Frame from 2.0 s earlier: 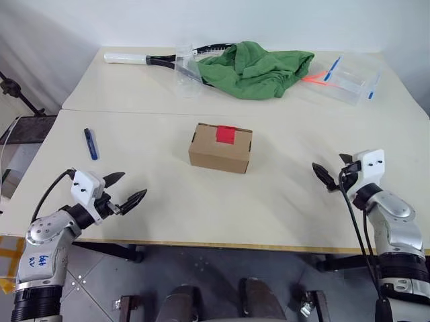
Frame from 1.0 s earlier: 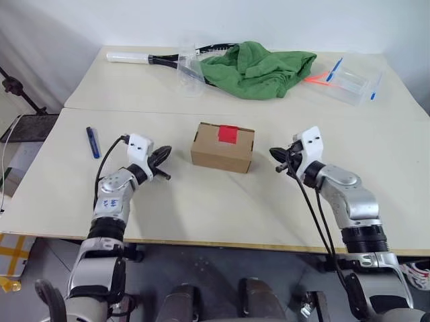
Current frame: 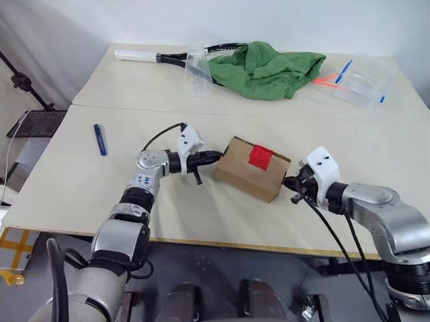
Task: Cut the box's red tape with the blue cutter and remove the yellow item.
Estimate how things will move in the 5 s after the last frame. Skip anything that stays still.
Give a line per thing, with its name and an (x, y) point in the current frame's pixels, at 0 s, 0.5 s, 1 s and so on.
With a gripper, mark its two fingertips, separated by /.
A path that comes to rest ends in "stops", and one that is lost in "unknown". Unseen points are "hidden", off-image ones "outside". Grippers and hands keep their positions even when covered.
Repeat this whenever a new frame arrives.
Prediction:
cardboard box with red tape: (252, 169) (250, 180) (256, 185) (257, 186) (257, 186) (258, 186) (259, 187) (259, 186) (254, 185) stops
left gripper: (221, 153)/(222, 155) (224, 155)/(224, 158) (224, 154)/(225, 157) (173, 104)/(190, 114) (127, 106)/(155, 115) (104, 124)/(134, 132) (86, 139)/(118, 146) (91, 137)/(116, 142) (96, 138)/(107, 139) (95, 141)/(105, 142) (89, 149)/(99, 150)
right gripper: (282, 182)/(284, 180) (273, 203)/(275, 201) (294, 204)/(296, 203) (300, 173)/(316, 157) (289, 160)/(305, 135) (278, 156)/(291, 130) (270, 154)/(280, 127) stops

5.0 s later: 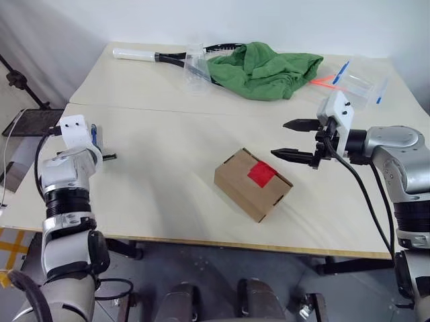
cardboard box with red tape: (254, 185) (256, 186) (260, 186) stops
blue cutter: (95, 142) (94, 151) (105, 149) (104, 150) (102, 150) (99, 150) (106, 150) (110, 150) (108, 151) (107, 152) (111, 152)
left gripper: (89, 149)/(99, 150) (86, 162)/(96, 163) (86, 159)/(111, 161) (90, 161)/(103, 163) (91, 162)/(101, 164) (90, 162)/(99, 164) (89, 161)/(112, 164) (92, 157)/(118, 159) (94, 157)/(117, 159) (98, 158)/(114, 160) (105, 160)/(112, 161)
right gripper: (271, 152)/(283, 125) (267, 151)/(279, 125) (265, 148)/(277, 122) (265, 147)/(277, 121) (265, 147)/(277, 121) (265, 147)/(277, 121) (265, 148)/(278, 121) (259, 144)/(271, 117) stops

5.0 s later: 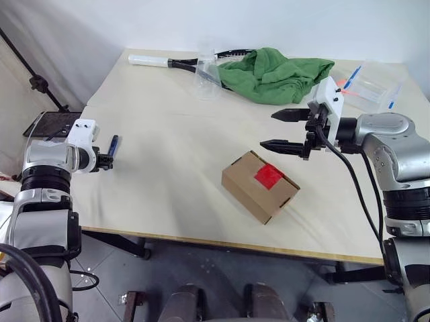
blue cutter: (111, 152) (110, 165) (138, 198) (153, 222) (157, 215) (161, 213) (159, 213) (159, 214) (160, 213) (170, 193) (192, 149)
left gripper: (105, 160)/(112, 161) (104, 172)/(110, 174) (130, 204)/(133, 207) (142, 222)/(144, 227) (148, 213)/(150, 218) (151, 211)/(153, 216) (150, 211)/(152, 217) (150, 212)/(151, 217) (151, 211)/(153, 217) (161, 193)/(163, 197) (184, 152)/(187, 156)
right gripper: (259, 143)/(271, 116) (259, 143)/(270, 116) (249, 152)/(257, 122) (210, 187)/(210, 157) (187, 201)/(189, 194) (181, 210)/(183, 196) (177, 212)/(178, 198) (166, 213)/(167, 201) (158, 213)/(159, 202) (191, 183)/(195, 163) (212, 149)/(222, 130)

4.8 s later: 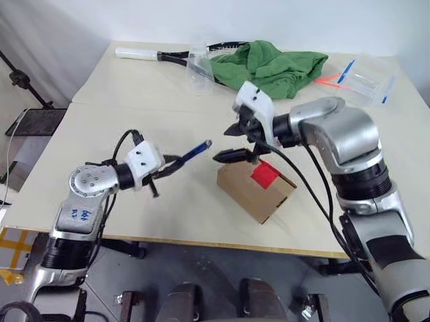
blue cutter: (190, 155) (195, 139) (199, 135) (202, 135) (204, 132) (207, 130) (215, 121) (237, 114) (265, 111) (280, 126) (282, 142)
left gripper: (181, 158)/(184, 162) (189, 142)/(192, 147) (195, 137)/(198, 142) (197, 136)/(200, 141) (198, 134)/(201, 139) (199, 133)/(202, 138) (181, 122)/(191, 136) (180, 129)/(196, 148) (198, 152)/(214, 172) (233, 158)/(238, 167) (243, 170)/(245, 174)
right gripper: (212, 158)/(224, 134) (212, 134)/(218, 124) (216, 128)/(220, 124) (206, 135)/(211, 130) (199, 136)/(202, 131) (199, 135)/(201, 131) (209, 126)/(211, 122) (231, 118)/(233, 115) (257, 115)/(259, 112) (272, 132)/(274, 128) (273, 148)/(275, 145)

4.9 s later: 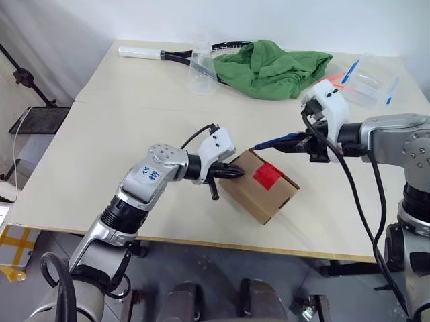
cardboard box with red tape: (259, 187) (262, 187) (265, 187) (267, 188) (268, 189) stops
blue cutter: (280, 140) (290, 147) (300, 153) (308, 158) (311, 164) (314, 164) (337, 160) (360, 155) (371, 165) (363, 180) (357, 193)
left gripper: (243, 170)/(245, 174) (245, 169)/(246, 173) (247, 169)/(249, 173) (250, 170)/(251, 174) (252, 170)/(253, 173) (252, 170)/(254, 173) (254, 169)/(255, 172) (255, 168)/(256, 172) (249, 171)/(250, 174) (239, 175)/(240, 178) (231, 178)/(232, 180)
right gripper: (272, 147)/(274, 144) (279, 155)/(281, 152) (287, 161)/(289, 158) (300, 168)/(302, 164) (306, 175)/(308, 172) (309, 175)/(311, 172) (333, 170)/(336, 167) (358, 166)/(361, 163) (350, 168)/(353, 164) (317, 169)/(321, 164) (288, 170)/(291, 167)

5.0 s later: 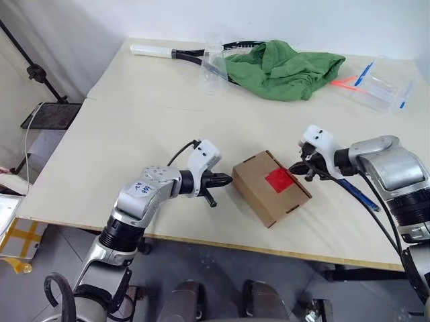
cardboard box with red tape: (271, 189) (260, 191) (249, 193) (245, 193) (247, 194) (251, 195) (251, 195) (249, 195) (249, 194) (252, 189) (259, 177)
left gripper: (231, 178)/(232, 180) (227, 166)/(228, 168) (222, 154)/(224, 156) (231, 157)/(233, 160) (239, 170)/(240, 173) (239, 174)/(241, 177) (238, 175)/(239, 178) (237, 175)/(239, 178) (238, 176)/(239, 179) (235, 175)/(237, 178) (229, 174)/(230, 176)
right gripper: (288, 170)/(291, 167) (285, 166)/(290, 161) (281, 163)/(289, 155) (270, 164)/(285, 149) (268, 179)/(285, 159) (277, 189)/(294, 173) (278, 188)/(291, 179) (262, 185)/(265, 183) (262, 185)/(265, 183) (264, 178)/(269, 173) (268, 158)/(277, 147)

